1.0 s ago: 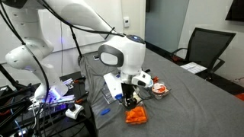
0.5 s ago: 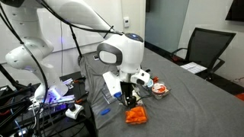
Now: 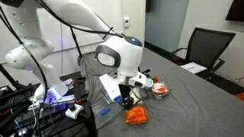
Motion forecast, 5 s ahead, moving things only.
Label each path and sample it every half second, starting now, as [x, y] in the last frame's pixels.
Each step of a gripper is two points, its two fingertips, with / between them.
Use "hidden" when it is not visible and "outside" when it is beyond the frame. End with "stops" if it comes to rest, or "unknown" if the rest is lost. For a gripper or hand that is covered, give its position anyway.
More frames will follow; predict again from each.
clear plastic container: [110, 94] hidden hidden [110, 94] [110, 94] [110, 94] [110, 94] [110, 94] [106, 89] [101, 83] [100, 82]
gripper: [125, 110]/[117, 98] [118, 113]/[109, 101] [115, 106]/[105, 96] [114, 101]/[106, 92] [114, 99]/[107, 90] [114, 101]/[109, 92] [114, 100]/[111, 96] [112, 99]/[111, 99] [107, 96]/[106, 95] [102, 87]/[101, 86] [101, 86]/[101, 86]

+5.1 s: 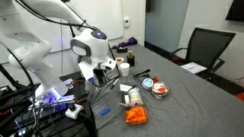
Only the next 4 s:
clear plastic container: [100, 82] [100, 76] [100, 71] [100, 68] [100, 69] [100, 70] stops
gripper: [101, 86]/[101, 85] [100, 77]/[100, 77] [100, 69]/[100, 68] [99, 69]/[99, 69] [99, 70]/[99, 70] [99, 70]/[99, 70] [99, 70]/[99, 70] [99, 72]/[99, 72] [100, 73]/[100, 72]

